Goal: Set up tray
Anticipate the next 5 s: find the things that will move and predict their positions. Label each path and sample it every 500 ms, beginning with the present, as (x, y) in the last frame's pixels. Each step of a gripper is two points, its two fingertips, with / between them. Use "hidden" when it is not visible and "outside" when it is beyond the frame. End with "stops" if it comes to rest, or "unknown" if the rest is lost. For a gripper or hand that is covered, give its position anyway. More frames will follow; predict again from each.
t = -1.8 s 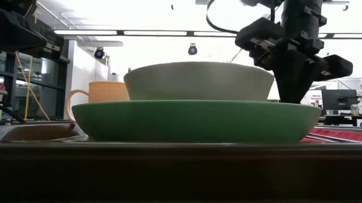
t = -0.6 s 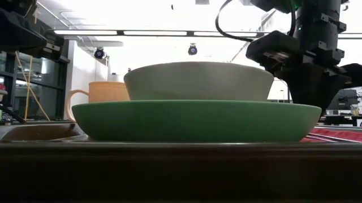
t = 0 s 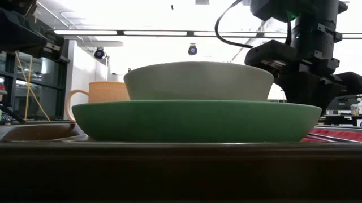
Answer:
robot's right gripper: (297, 125)/(302, 127) (300, 124)/(305, 126) (302, 115)/(307, 117) (291, 91)/(292, 91) (299, 89)/(299, 89) (306, 73)/(307, 73) (308, 70)/(309, 70) (316, 102)/(316, 102) (303, 108)/(303, 108) (297, 107)/(299, 107) (295, 107)/(301, 108)

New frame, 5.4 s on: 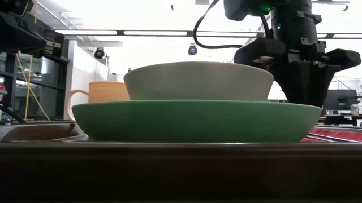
robot's right gripper: (302, 115)/(311, 115) (297, 120)/(307, 120) (300, 130)/(310, 129) (304, 137)/(313, 136) (301, 137)/(310, 136) (297, 132)/(306, 131) (295, 129)/(304, 128) (304, 137)/(314, 136) (299, 134)/(309, 134) (302, 134)/(312, 133) (303, 134)/(312, 133)

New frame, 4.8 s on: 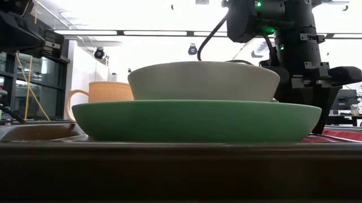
robot's left gripper: (41, 45)/(34, 43) (41, 45)/(34, 43) (41, 45)/(34, 43) (41, 45)/(34, 43) (43, 45)/(35, 43) (44, 46)/(37, 44) (48, 51)/(41, 49) stops
robot's right gripper: (304, 134)/(314, 133) (299, 112)/(308, 112) (265, 77)/(272, 79) (240, 77)/(245, 80) (241, 91)/(246, 93) (248, 110)/(253, 111) (243, 117)/(248, 118) (239, 125)/(244, 126) (241, 122)/(246, 122) (243, 129)/(248, 129) (243, 133)/(248, 133)

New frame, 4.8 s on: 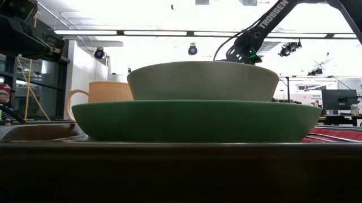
wooden-handled utensil: hidden hidden hidden hidden hidden hidden hidden (295, 92) (310, 88) (326, 85) (327, 93)
robot's left gripper: (48, 52)/(41, 51) (48, 52)/(41, 51) (48, 52)/(41, 51) (48, 52)/(41, 51) (48, 52)/(41, 51) (48, 52)/(41, 51) (47, 54)/(41, 53) (47, 55)/(40, 54) (47, 56)/(40, 54) (44, 63)/(38, 62) (44, 62)/(38, 62)
robot's right gripper: (242, 129)/(247, 129) (244, 135)/(249, 135) (246, 135)/(249, 135) (247, 135)/(247, 135) (252, 122)/(252, 122) (264, 118)/(265, 118) (272, 111)/(274, 111) (285, 97)/(288, 97) (306, 91)/(310, 91) (320, 88)/(324, 87) (313, 91)/(316, 91)

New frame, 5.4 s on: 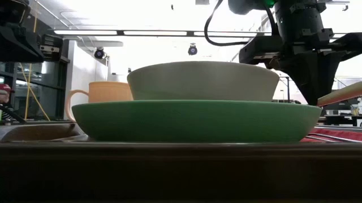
wooden-handled utensil: (328, 100) (329, 100) (332, 106) (336, 116) (340, 125) (342, 129) (341, 133) stops
robot's left gripper: (41, 61)/(34, 61) (49, 44)/(42, 44) (49, 43)/(43, 43) (49, 43)/(43, 43) (49, 43)/(43, 43) (49, 43)/(43, 43) (49, 43)/(43, 42) (49, 44)/(42, 43) (40, 34)/(32, 33) (41, 20)/(33, 19) (46, 24)/(38, 22)
robot's right gripper: (315, 104)/(319, 104) (318, 104)/(322, 104) (316, 104)/(320, 104) (320, 105)/(324, 105) (338, 131)/(343, 130) (336, 131)/(340, 131) (334, 131)/(340, 131) (337, 131)/(345, 131) (313, 112)/(318, 112) (287, 80)/(289, 81) (290, 53)/(291, 54)

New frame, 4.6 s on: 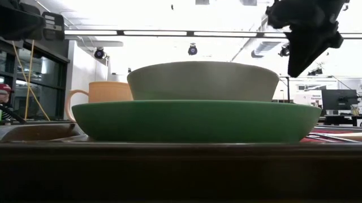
robot's left gripper: (40, 21)/(33, 20) (48, 25)/(41, 23) (29, 15)/(19, 13) outside outside outside (27, 2)/(17, 0) (44, 12)/(36, 10) (43, 5)/(34, 3) (44, 9)/(36, 7) (66, 21)/(61, 21)
robot's right gripper: (290, 76)/(292, 76) (288, 48)/(289, 49) (297, 37)/(298, 39) (302, 34)/(302, 36) (309, 46)/(308, 49) (308, 39)/(307, 42) (308, 47)/(307, 50) (307, 50)/(307, 53) (301, 47)/(299, 49) (294, 58)/(293, 61) (286, 65)/(285, 66)

